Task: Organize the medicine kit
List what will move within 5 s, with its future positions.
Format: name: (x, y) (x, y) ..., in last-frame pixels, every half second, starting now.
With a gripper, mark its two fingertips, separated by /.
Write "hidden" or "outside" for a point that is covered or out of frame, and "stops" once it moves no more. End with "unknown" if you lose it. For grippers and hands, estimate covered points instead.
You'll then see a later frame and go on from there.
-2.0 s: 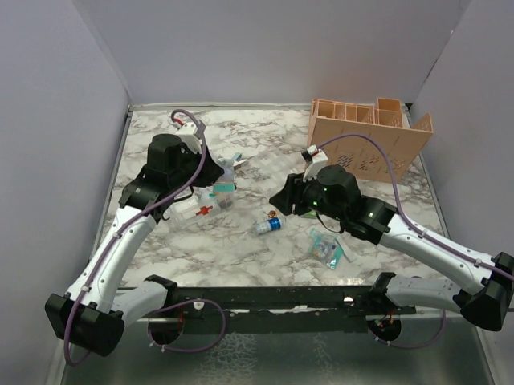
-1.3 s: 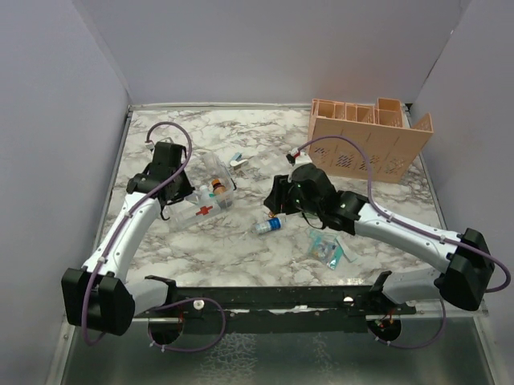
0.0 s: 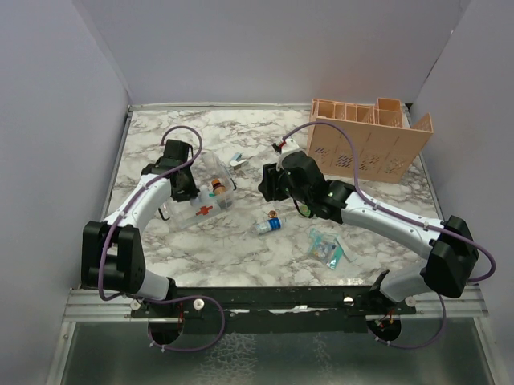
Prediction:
clear bag with teal band: (195, 202) (193, 205) (190, 210) stops
clear pouch with teal edges: (326, 251) (326, 251) (326, 251) (326, 251) (326, 251) (326, 252) (308, 252) (308, 252) (308, 252) (306, 250) (302, 243)
robot's left gripper: (190, 198)/(193, 197) (182, 200)/(189, 199) (174, 196)/(184, 194) (204, 161)/(216, 161) (225, 151)/(237, 155) (250, 164)/(261, 168) (248, 171)/(259, 174) (247, 175)/(259, 178) (247, 175)/(260, 178) (245, 175)/(260, 178) (243, 185)/(260, 186)
robot's right gripper: (260, 187)/(271, 182) (259, 187)/(271, 183) (259, 187)/(271, 184) (286, 194)/(299, 194) (316, 221)/(333, 223) (311, 247)/(328, 248) (299, 239)/(310, 239) (306, 237)/(318, 236) (305, 246)/(316, 245) (304, 247)/(309, 246) (301, 239)/(303, 239)

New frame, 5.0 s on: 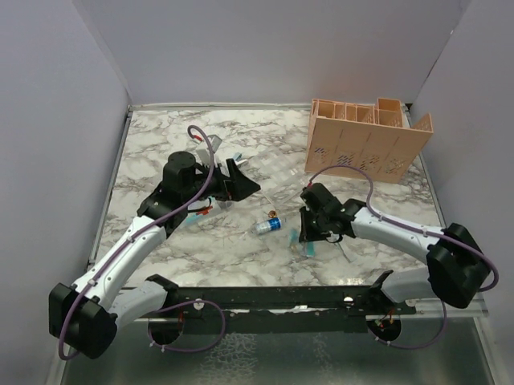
clear pouch with teal edges: (302, 243) (278, 220) (271, 221) (269, 220) (266, 216) (248, 198) (220, 190) (191, 195) (186, 200) (179, 204) (174, 205)
amber medicine bottle: hidden hidden (220, 192) hidden hidden (220, 192) (220, 192) (220, 192) (220, 192) (216, 194) (211, 196)
robot's left gripper: (243, 184)/(260, 186) (256, 204)/(268, 201) (260, 210)/(266, 208) (254, 210)/(264, 208) (251, 208)/(260, 206) (246, 194)/(249, 194) (202, 171)/(205, 170) (186, 187)/(189, 185) (186, 195)/(190, 195) (175, 204)/(184, 202) (162, 198)/(176, 195)
robot's right gripper: (301, 239)/(303, 239) (277, 215)/(280, 215) (269, 215)/(271, 214) (266, 213)/(269, 212) (263, 207)/(265, 206) (265, 194)/(275, 192) (271, 191)/(281, 190) (271, 195)/(281, 193) stops

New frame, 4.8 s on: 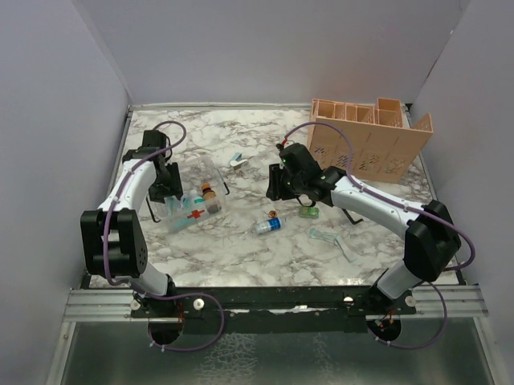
white roll with blue label: (269, 226) (269, 226) (269, 226) (269, 226) (269, 226) (269, 226) (269, 226) (269, 226) (266, 212) (263, 192) hidden
robot's left gripper: (165, 201)/(178, 198) (165, 196)/(173, 194) (183, 170)/(194, 168) (240, 164)/(260, 172) (273, 191)/(290, 208) (266, 210)/(281, 229) (265, 218)/(273, 230) (267, 223)/(270, 229) (272, 219)/(275, 225) (241, 170)/(246, 176) (194, 167)/(200, 173)
robot's right gripper: (268, 194)/(277, 193) (268, 195)/(277, 193) (269, 197)/(279, 195) (294, 187)/(305, 188) (330, 180)/(341, 184) (343, 184)/(354, 189) (342, 189)/(353, 194) (341, 190)/(352, 195) (339, 189)/(350, 194) stops

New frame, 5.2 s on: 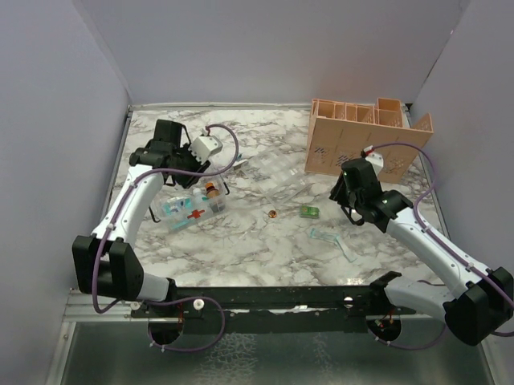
robot's left gripper: (192, 174)/(197, 180) (192, 174)/(196, 180) (188, 172)/(193, 180) (189, 172)/(197, 183) (185, 153)/(198, 164) (154, 133)/(188, 142) (171, 137)/(204, 143) (198, 143)/(227, 151) (206, 144)/(234, 153) stops
robot's right gripper: (334, 190)/(344, 194) (332, 189)/(342, 193) (332, 188)/(342, 191) (331, 187)/(342, 191) (327, 188)/(337, 191) (307, 193)/(320, 194) (308, 202)/(326, 198) (298, 210)/(318, 212) stops

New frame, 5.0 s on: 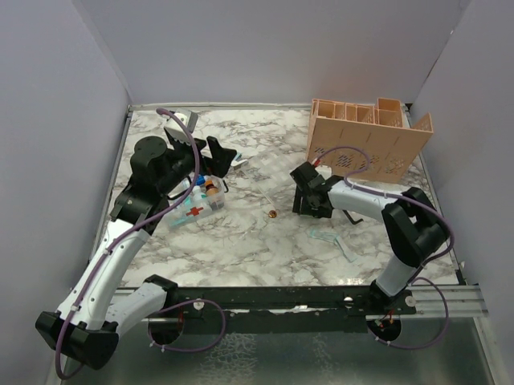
robot's left gripper: (208, 141)/(236, 150) (209, 142)/(237, 151) (201, 145)/(230, 153) (191, 152)/(221, 160) (190, 154)/(221, 162) (191, 154)/(221, 162) (192, 155)/(222, 163) (191, 154)/(222, 163) (189, 148)/(221, 159) (205, 149)/(234, 163) (210, 149)/(238, 163)
robot's right gripper: (300, 211)/(319, 214) (304, 212)/(319, 215) (279, 191)/(294, 195) (257, 171)/(269, 180) (257, 170)/(267, 181) (259, 173)/(269, 186) (257, 173)/(269, 188) (258, 169)/(273, 181) (288, 188)/(306, 194) (325, 226)/(341, 237) (324, 232)/(338, 245)

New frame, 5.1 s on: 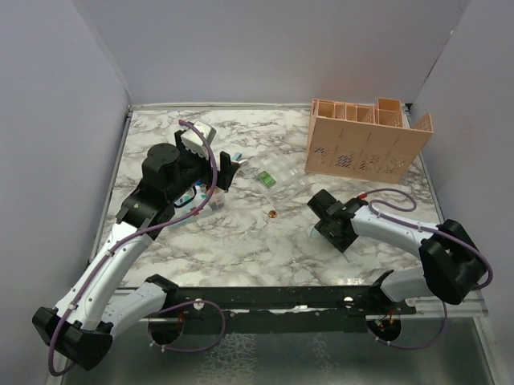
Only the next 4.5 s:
teal patterned sachet: (323, 235) (317, 229) (312, 224) (312, 224) (309, 217) (298, 202) (289, 194) (285, 193) stops
pale teal-edged sachet: (345, 249) (339, 241) (333, 233) stops
robot's right gripper: (324, 231)/(337, 244) (315, 225)/(324, 230) (308, 220)/(315, 223) (310, 221)/(314, 223) (310, 221)/(311, 221) (296, 193)/(297, 194) (289, 189)/(289, 190) (285, 189)/(288, 193) (285, 186)/(291, 191) (316, 212)/(325, 218)

